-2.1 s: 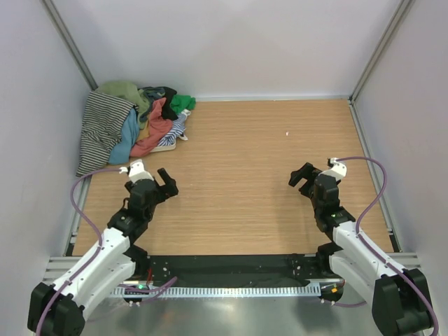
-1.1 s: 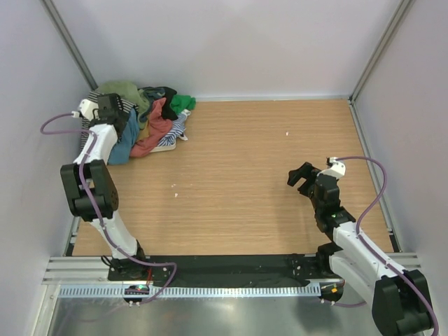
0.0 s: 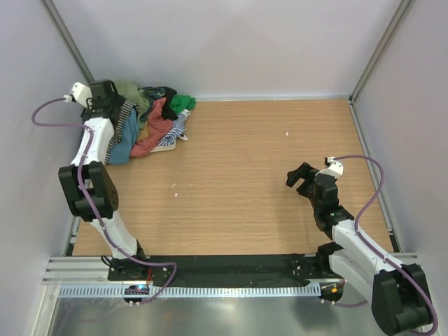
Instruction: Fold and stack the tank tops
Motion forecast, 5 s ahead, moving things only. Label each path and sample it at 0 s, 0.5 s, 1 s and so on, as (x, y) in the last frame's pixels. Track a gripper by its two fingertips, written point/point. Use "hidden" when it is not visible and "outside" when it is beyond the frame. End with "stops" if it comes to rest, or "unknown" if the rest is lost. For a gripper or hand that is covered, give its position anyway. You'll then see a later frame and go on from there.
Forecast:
black and white striped tank top: (105, 128) (103, 127) (102, 125) (108, 121) (139, 114) (143, 127) (143, 131) (143, 131) (137, 127) (118, 111) (216, 133)
blue tank top: (125, 139) (125, 139) (124, 139) (129, 116) (156, 81) (152, 97) (150, 102) (149, 100) (153, 106) (166, 134) (160, 151)
robot's left gripper: (108, 119)/(117, 101) (117, 136)/(125, 122) (115, 136)/(115, 134) (100, 111)/(100, 110) (123, 65)/(123, 65) (121, 102)/(126, 87) (132, 127)/(141, 108) (152, 141)/(161, 130) (146, 116)/(146, 116) (67, 68)/(67, 67) (247, 99)/(247, 99)

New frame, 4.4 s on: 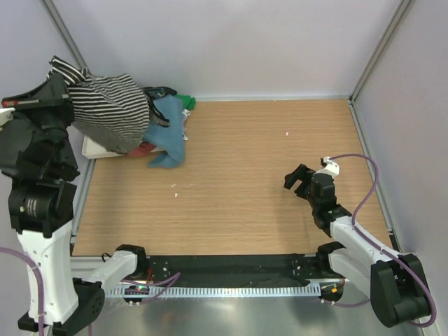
black and white striped tank top: (107, 108) (206, 131) (272, 152) (277, 165) (277, 172) stops
blue tank top: (167, 132) (161, 149) (158, 160) (163, 159) (170, 156) (168, 149) (122, 111) (111, 128) (103, 140) stops
robot's left gripper: (63, 71)/(63, 71) (228, 90)/(228, 90) (235, 137)/(245, 128) (181, 163)/(205, 151) (171, 161)/(191, 154) (171, 162)/(172, 161) (93, 102)/(97, 93) (176, 141)/(197, 128) (221, 164)/(240, 164) (235, 178)/(249, 182) (238, 182)/(249, 186)
robot's right gripper: (286, 176)/(305, 184) (287, 176)/(305, 184) (295, 168)/(313, 177) (296, 171)/(314, 180) (296, 171)/(314, 180) (295, 171)/(314, 180) (294, 172)/(312, 181) (292, 177)/(308, 184) (300, 184)/(314, 194) (301, 198)/(311, 205) (298, 201)/(304, 204)

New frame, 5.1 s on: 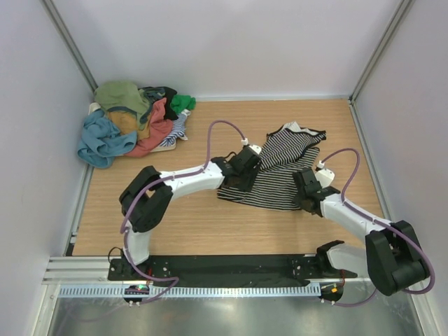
black and white striped tank top: (276, 171) (263, 169) (238, 185) (233, 188) (232, 188) (232, 187) (232, 186) (233, 187) (233, 188) (235, 182) (237, 172)
robot's left gripper: (239, 182)/(249, 186) (217, 176)/(217, 176) (192, 169)/(209, 167) (209, 190)/(227, 192) (225, 224)/(237, 229) (229, 231)/(239, 236) (230, 237)/(240, 242) (233, 243)/(245, 251) (227, 238)/(236, 243) (233, 238)/(233, 238) (216, 162)/(217, 162)
robot's right gripper: (298, 201)/(303, 204) (276, 206)/(276, 206) (227, 216)/(241, 212) (282, 175)/(293, 179) (286, 175)/(293, 179) (290, 177)/(297, 182) (289, 173)/(289, 173) (291, 176)/(291, 176) (292, 177)/(292, 177) (293, 176)/(293, 176) (305, 129)/(305, 129)

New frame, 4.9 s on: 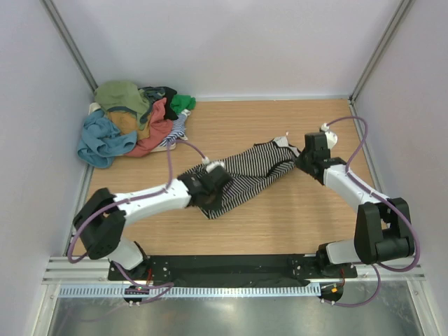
black and white striped tank top: (238, 174) (234, 169) (230, 164) (226, 160) (243, 178) (257, 198) (253, 204) (253, 192) stops
robot's left gripper: (217, 207)/(217, 207) (194, 135)/(194, 135) (190, 159)/(190, 159) (183, 125)/(184, 125) (165, 153)/(165, 153) (192, 132)/(193, 132) (202, 137)/(203, 137) (193, 139)/(207, 136) (191, 180)/(205, 177) (197, 178)/(209, 177) (197, 181)/(208, 179)
robot's right gripper: (299, 162)/(299, 162) (333, 108)/(333, 108) (323, 141)/(323, 141) (305, 115)/(305, 115) (331, 144)/(331, 144) (313, 130)/(313, 130) (286, 135)/(293, 139) (293, 151)/(303, 157) (288, 184)/(300, 190) (290, 189)/(290, 189) (309, 166)/(309, 166)

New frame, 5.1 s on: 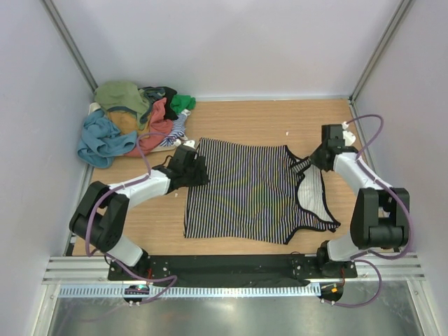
black and white striped tank top: (255, 192) (255, 191) (255, 191) (255, 191) (260, 186) (261, 184) (259, 173) (256, 164) stops
robot's left gripper: (197, 181)/(208, 180) (194, 181)/(205, 180) (191, 180)/(203, 179) (187, 180)/(199, 178) (185, 182)/(197, 180) (193, 176)/(204, 173) (201, 161)/(201, 161) (183, 157)/(195, 152) (183, 186)/(196, 182) (181, 208)/(194, 205) (191, 212)/(202, 208)
robot's right gripper: (314, 163)/(314, 163) (332, 162)/(338, 172) (331, 158)/(339, 168) (310, 168)/(318, 175) (316, 154)/(316, 155) (315, 149)/(316, 149) (314, 146)/(314, 146) (311, 139)/(318, 145) (306, 163)/(313, 168) (293, 201)/(300, 206) (289, 199)/(289, 199)

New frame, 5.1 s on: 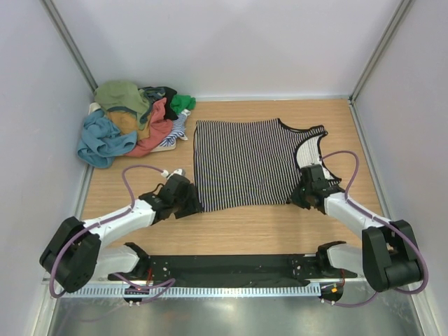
black and white striped tank top: (256, 164) (258, 167) (258, 166) (256, 161) (257, 158) (257, 157) (256, 154) (255, 151) (253, 151) stops
robot's left gripper: (192, 212)/(203, 209) (206, 213)/(206, 213) (202, 210)/(202, 210) (198, 194)/(198, 194) (199, 181)/(199, 181) (199, 175)/(200, 175) (199, 169)/(199, 169) (199, 164)/(199, 164) (196, 164)/(196, 164) (195, 161)/(195, 161) (193, 158)/(196, 157)
robot's right gripper: (290, 200)/(290, 200) (292, 203)/(292, 203) (294, 199)/(294, 199) (290, 186)/(290, 186) (287, 174)/(287, 174) (287, 168)/(288, 168) (287, 165)/(287, 165) (287, 157)/(288, 157) (286, 155)/(286, 155) (285, 150)/(285, 150) (282, 148)/(286, 150)

